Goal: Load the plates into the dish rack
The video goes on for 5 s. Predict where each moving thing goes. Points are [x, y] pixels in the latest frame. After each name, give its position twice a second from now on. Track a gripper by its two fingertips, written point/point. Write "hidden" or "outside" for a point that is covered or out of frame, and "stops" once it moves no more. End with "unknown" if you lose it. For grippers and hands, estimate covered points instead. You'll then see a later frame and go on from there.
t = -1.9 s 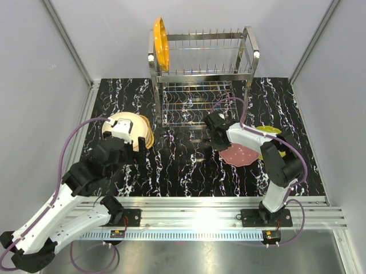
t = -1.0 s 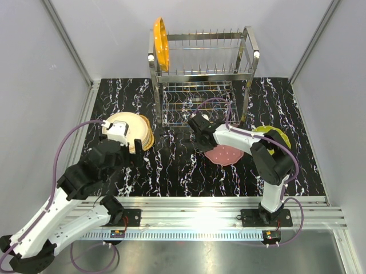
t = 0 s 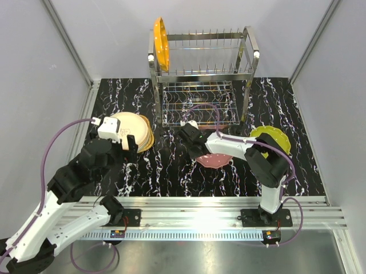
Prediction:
pink polka-dot plate: [214, 150] [213, 150] [206, 155] [199, 159] [195, 161] [192, 162] [189, 162] [188, 163] [182, 157] [179, 154] [183, 156]
robot's left gripper: [114, 142]/[137, 145] [116, 144]/[139, 146] [136, 154]/[156, 151] [159, 153]/[176, 148] [170, 152]/[186, 146] [177, 156]/[186, 152] [179, 156]/[182, 154] [177, 157]/[181, 155] [171, 152]/[175, 150] [168, 151]/[172, 149] [171, 154]/[175, 152]
robot's right gripper: [194, 156]/[197, 155] [196, 155]/[197, 155] [190, 158]/[190, 158] [185, 163]/[185, 163] [182, 165]/[182, 165] [181, 166]/[181, 166] [177, 170]/[177, 170] [176, 172]/[183, 167] [176, 174]/[187, 163] [175, 179]/[187, 167] [177, 171]/[186, 163]

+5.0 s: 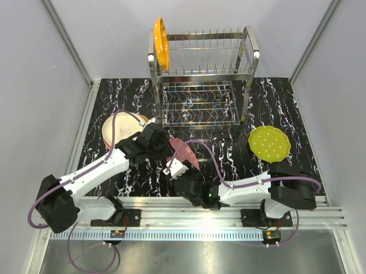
pink polka-dot plate: [183, 156] [184, 157] [185, 159] [188, 151] [186, 93] [186, 38] [173, 29] [169, 31] [170, 32] [172, 32] [173, 36]
robot's left gripper: [171, 154]/[176, 152] [172, 152]/[179, 148] [169, 146]/[185, 138] [149, 136]/[168, 129] [107, 123]/[132, 120] [107, 133]/[131, 132] [109, 137]/[133, 136] [111, 137]/[135, 136] stops
robot's right gripper: [177, 171]/[186, 163] [180, 167]/[183, 164] [184, 170]/[187, 167] [189, 166]/[193, 163] [182, 115]/[187, 112] [181, 56]/[186, 54] [168, 42]/[173, 41] [165, 43]/[170, 42] [166, 42]/[171, 41] [166, 42]/[170, 41] [166, 45]/[171, 44]

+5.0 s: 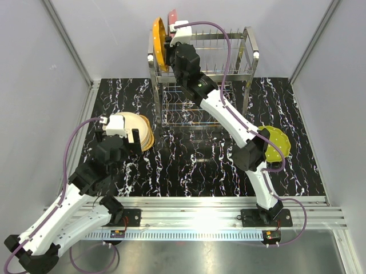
pink polka-dot plate: [173, 36] [173, 39] [169, 44] stops
green polka-dot plate: [269, 144] [269, 144] [269, 144] [269, 144] [269, 144] [269, 144] [269, 144] [269, 144] [267, 145] [262, 145] [251, 150]
robot's right gripper: [166, 45]/[171, 44] [166, 43]/[173, 42] [168, 33]/[174, 33] [168, 37]/[180, 35] [204, 68]/[220, 65] [232, 137]/[245, 138] [243, 141]/[257, 146] [242, 140]/[255, 145] [241, 142]/[251, 145] [241, 143]/[246, 145] [232, 149]/[236, 151]

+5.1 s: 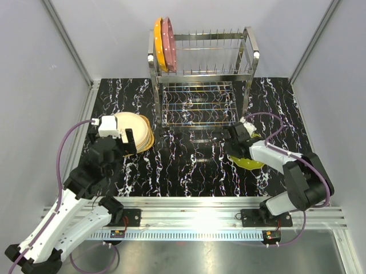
green polka-dot plate: [248, 152] [227, 159] [224, 160] [223, 161] [222, 161] [215, 163] [208, 166] [203, 170] [202, 171] [201, 172] [199, 172]
robot's left gripper: [109, 138]/[132, 137] [109, 138]/[132, 137] [109, 138]/[133, 137] [110, 138]/[133, 137] [110, 138]/[133, 137] [120, 137]/[142, 136] [160, 151]/[176, 147] [178, 154]/[194, 150] [189, 164]/[201, 161] [191, 166]/[195, 165] [188, 165]/[192, 165]
robot's right gripper: [228, 152]/[232, 154] [202, 160]/[211, 160] [206, 160]/[212, 160] [206, 159]/[209, 159] [206, 162]/[207, 162] [194, 161]/[195, 161] [193, 168]/[193, 168] [190, 173]/[190, 173] [189, 174]/[189, 174] [187, 177]/[187, 177] [181, 180]/[190, 174]

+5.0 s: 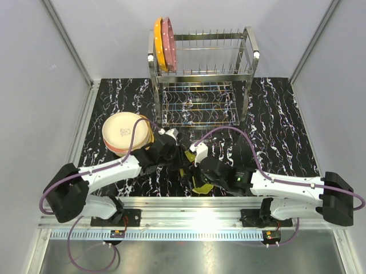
green polka-dot plate: [198, 172] [192, 167] [190, 163] [192, 162] [190, 161] [188, 157] [190, 132] [190, 75] [184, 38] [180, 33] [177, 33]
robot's left gripper: [187, 165]/[191, 164] [180, 162]/[184, 161] [179, 161]/[183, 160] [182, 158]/[186, 156] [181, 156]/[192, 152] [174, 137]/[190, 131] [139, 129]/[158, 125] [104, 133]/[128, 129] [107, 140]/[130, 137] stops
robot's right gripper: [181, 180]/[191, 173] [179, 182]/[194, 171] [181, 181]/[195, 172] [188, 175]/[191, 173] [187, 175]/[191, 172] [188, 175]/[192, 173] [189, 154]/[194, 151] [187, 86]/[193, 84] [178, 49]/[184, 47] [176, 46]/[181, 44] [173, 45]/[177, 43]

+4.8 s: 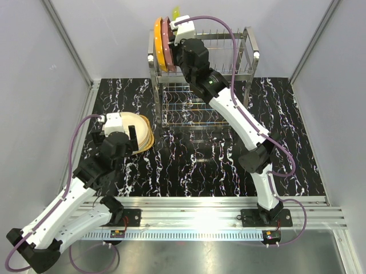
green polka-dot plate: [176, 33] [177, 33] [179, 37] [179, 42] [178, 44] stops
robot's left gripper: [107, 139]/[130, 136] [107, 139]/[131, 136] [108, 139]/[131, 136] [108, 139]/[132, 136] [109, 139]/[132, 136] [109, 139]/[132, 136] [105, 140]/[128, 136] [98, 140]/[115, 131] [103, 138]/[116, 131] [105, 140]/[113, 136] [109, 140]/[110, 139]
robot's right gripper: [173, 45]/[178, 44] [172, 45]/[177, 44] [173, 50]/[178, 49] [172, 46]/[183, 44] [172, 47]/[184, 45] [176, 43]/[191, 40] [190, 74]/[201, 69] [203, 122]/[207, 119] [205, 138]/[208, 135] stops

